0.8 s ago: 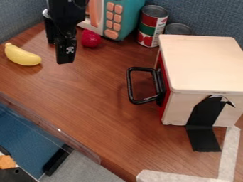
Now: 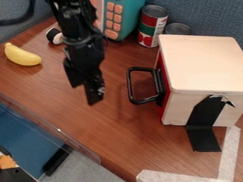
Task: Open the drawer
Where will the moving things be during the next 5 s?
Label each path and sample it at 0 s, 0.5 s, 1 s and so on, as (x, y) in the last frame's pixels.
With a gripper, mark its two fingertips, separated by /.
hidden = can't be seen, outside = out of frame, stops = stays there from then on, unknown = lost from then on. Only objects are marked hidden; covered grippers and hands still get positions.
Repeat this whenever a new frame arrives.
wooden drawer with red front: (182, 85) (182, 85) (182, 85) (182, 85) (182, 85) (182, 85) (169, 84) (153, 84) (143, 84) (139, 84) (139, 85)
yellow toy corn: hidden hidden hidden hidden hidden hidden (173, 68) (156, 68) (146, 68) (142, 68) (142, 68)
blue cloth: hidden hidden hidden hidden hidden hidden (182, 76) (164, 76) (154, 75) (150, 75) (150, 76)
black robot gripper: (75, 87)/(94, 104) (100, 83)/(124, 91) (107, 81)/(131, 86) (111, 90)/(136, 91) (118, 96)/(135, 95) (124, 101)/(133, 99) (112, 101)/(120, 100) (95, 100)/(103, 99) (85, 99)/(93, 98) (79, 100)/(92, 99) (81, 94)/(104, 97)

